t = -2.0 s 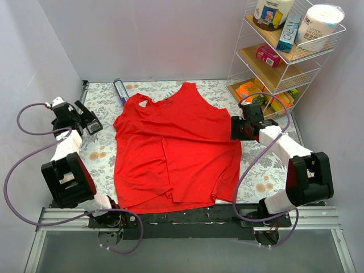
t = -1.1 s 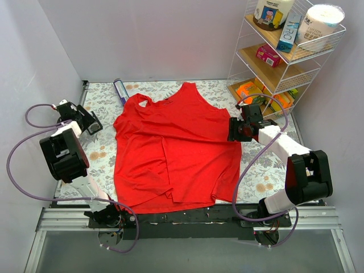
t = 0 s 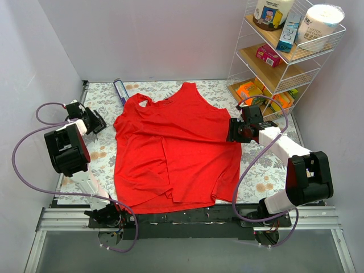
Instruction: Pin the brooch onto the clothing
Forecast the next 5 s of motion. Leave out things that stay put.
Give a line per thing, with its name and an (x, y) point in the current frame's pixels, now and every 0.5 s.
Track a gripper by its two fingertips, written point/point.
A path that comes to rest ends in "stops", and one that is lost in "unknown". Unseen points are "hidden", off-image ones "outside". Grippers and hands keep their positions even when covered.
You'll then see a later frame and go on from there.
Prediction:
round silver brooch: hidden hidden hidden hidden hidden hidden hidden (154, 123) (167, 129) (170, 134) (173, 138)
robot's left gripper: (94, 127)/(100, 123) (97, 125)/(100, 123) (96, 123)/(98, 122) (97, 122)/(98, 121) (95, 118)/(96, 117) (92, 116)/(93, 115) (108, 121)/(109, 120) (154, 118)/(155, 118) (163, 125)/(164, 125) (168, 129)/(168, 129) (170, 131)/(170, 132)
robot's right gripper: (227, 140)/(236, 140) (227, 139)/(235, 140) (226, 139)/(235, 140) (226, 139)/(234, 140) (225, 140)/(234, 140) (220, 139)/(229, 139) (191, 142)/(199, 139) (185, 133)/(192, 128) (178, 133)/(185, 128) (175, 134)/(181, 129) (174, 132)/(177, 129)

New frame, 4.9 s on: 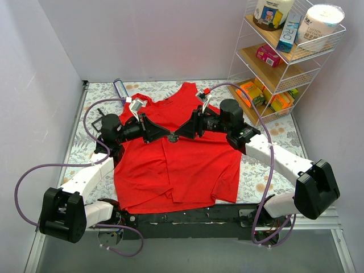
round silver brooch: (173, 138) (173, 138) (173, 137) (174, 135) (174, 135) (172, 130) (169, 125) hidden hidden hidden hidden
robot's left gripper: (170, 131)/(170, 132) (170, 132)/(170, 132) (168, 130)/(173, 136) (174, 137)/(175, 142) (175, 138)/(175, 140) (174, 139)/(175, 140) (169, 127)/(170, 128) (167, 134)/(169, 135) (169, 138)/(171, 139) (166, 144)/(168, 145) (167, 147)/(169, 149)
robot's right gripper: (174, 132)/(178, 128) (174, 135)/(176, 134) (175, 134)/(175, 134) (176, 132)/(176, 132) (176, 132)/(176, 132) (176, 133)/(176, 133) (179, 129)/(187, 126) (175, 129)/(181, 129) (170, 133)/(176, 135) (167, 140)/(172, 142) (166, 142)/(170, 145)

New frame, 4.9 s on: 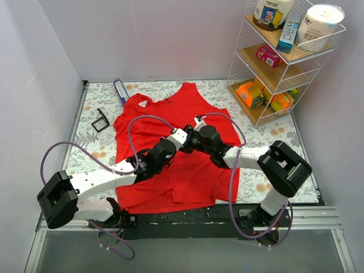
robot's left gripper: (167, 147)/(169, 148) (167, 149)/(171, 152) (168, 140)/(185, 154) (168, 130)/(178, 138) (174, 135)/(177, 141) (176, 139)/(177, 142) (177, 141)/(177, 142) stops
robot's right gripper: (166, 142)/(170, 145) (169, 146)/(169, 146) (169, 145)/(169, 145) (180, 135)/(180, 135) (179, 138)/(179, 138) (180, 135)/(180, 135) (179, 135)/(179, 135) (178, 135)/(178, 135) (177, 135)/(177, 135) (176, 137)/(176, 137) (177, 138)/(177, 137)

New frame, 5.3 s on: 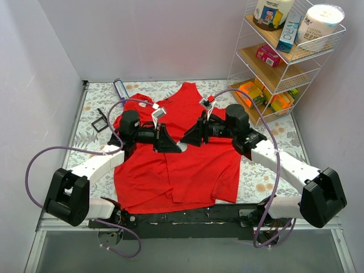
round silver brooch: (181, 146) (184, 153) (187, 160) (188, 163) (189, 163) (187, 149) (181, 137) (177, 135) (177, 137) (177, 139) (181, 154)
robot's left gripper: (182, 150)/(182, 151) (187, 163)/(186, 164) (187, 165)/(187, 166) (187, 166)/(187, 167) (188, 167)/(188, 168) (184, 151)/(188, 161) (178, 137)/(185, 144) (176, 136)/(178, 138) (177, 136)/(179, 137) (178, 138)/(179, 138) (187, 160)/(187, 161)
robot's right gripper: (180, 140)/(183, 134) (187, 153)/(191, 148) (188, 156)/(190, 153) (188, 157)/(189, 154) (187, 158)/(187, 158) (188, 150)/(188, 150) (180, 131)/(180, 131) (180, 131)/(180, 131) (178, 132)/(178, 132) (179, 135)/(180, 134) (186, 144)/(188, 140)

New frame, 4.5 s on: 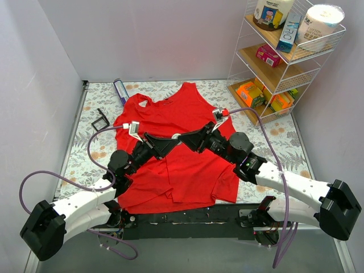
round silver brooch: (177, 139) (181, 155) (186, 170) (184, 167) (181, 163) stops
robot's left gripper: (178, 139)/(179, 139) (187, 161)/(187, 162) (187, 171)/(187, 172) (186, 174)/(186, 175) (183, 168)/(185, 179) (183, 165)/(183, 169) (183, 164)/(183, 165) stops
robot's right gripper: (179, 135)/(181, 134) (186, 146)/(188, 141) (185, 165)/(186, 161) (182, 169)/(182, 169) (181, 161)/(181, 161) (179, 154)/(179, 154) (178, 155)/(178, 155) (179, 158)/(179, 157) stops

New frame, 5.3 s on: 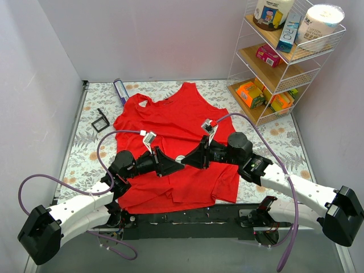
round silver brooch: (180, 160) (181, 162) (181, 163) (181, 163) (180, 165) (180, 166) (180, 164) (179, 154) (181, 135) (179, 129) (174, 126)
robot's left gripper: (184, 164)/(184, 165) (184, 166)/(185, 167) (185, 167)/(185, 167) (185, 167)/(185, 168) (183, 170)/(184, 171) (183, 172)/(183, 173) (182, 169)/(182, 169) (180, 164)/(180, 164) (182, 140)/(183, 141) (183, 129)/(184, 129) (174, 130)/(175, 130)
robot's right gripper: (181, 161)/(182, 159) (181, 163)/(182, 161) (181, 163)/(182, 161) (181, 162)/(181, 162) (180, 165)/(180, 164) (180, 167)/(180, 167) (180, 165)/(182, 164) (187, 158)/(192, 154) (201, 141)/(210, 137) (203, 148)/(211, 146) (179, 183)/(186, 178)

